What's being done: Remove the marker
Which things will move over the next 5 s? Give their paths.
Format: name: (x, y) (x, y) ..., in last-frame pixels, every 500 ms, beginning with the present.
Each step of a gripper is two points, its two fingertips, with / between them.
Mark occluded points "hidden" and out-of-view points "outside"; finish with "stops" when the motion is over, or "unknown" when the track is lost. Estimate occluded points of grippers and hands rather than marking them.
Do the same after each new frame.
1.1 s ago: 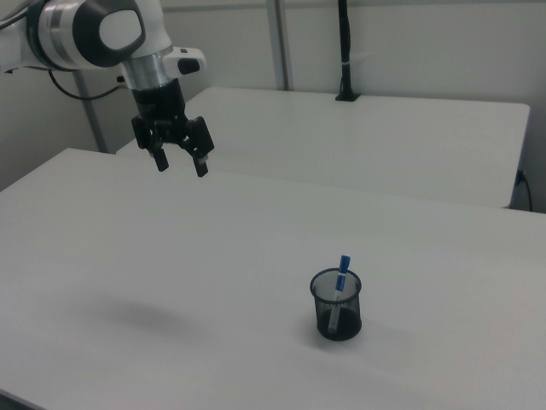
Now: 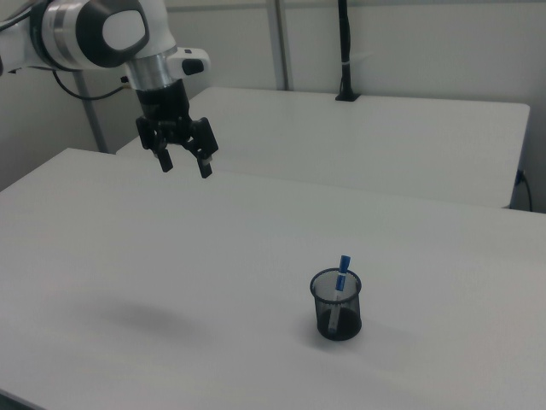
blue and white marker: (339, 294) (339, 294) (339, 294) (339, 294) (340, 296) (330, 273) (318, 246) (280, 249) (226, 270) (212, 286) (187, 289)
gripper: (207, 175)/(171, 170) (252, 191)/(211, 188) (335, 232)/(293, 227) (362, 259)/(326, 254) (352, 266)/(343, 265) (351, 259)/(343, 258) (343, 211)/(334, 210) (285, 215)/(276, 214) (241, 244)/(233, 243) (243, 261)/(227, 257) (239, 217)/(204, 210)

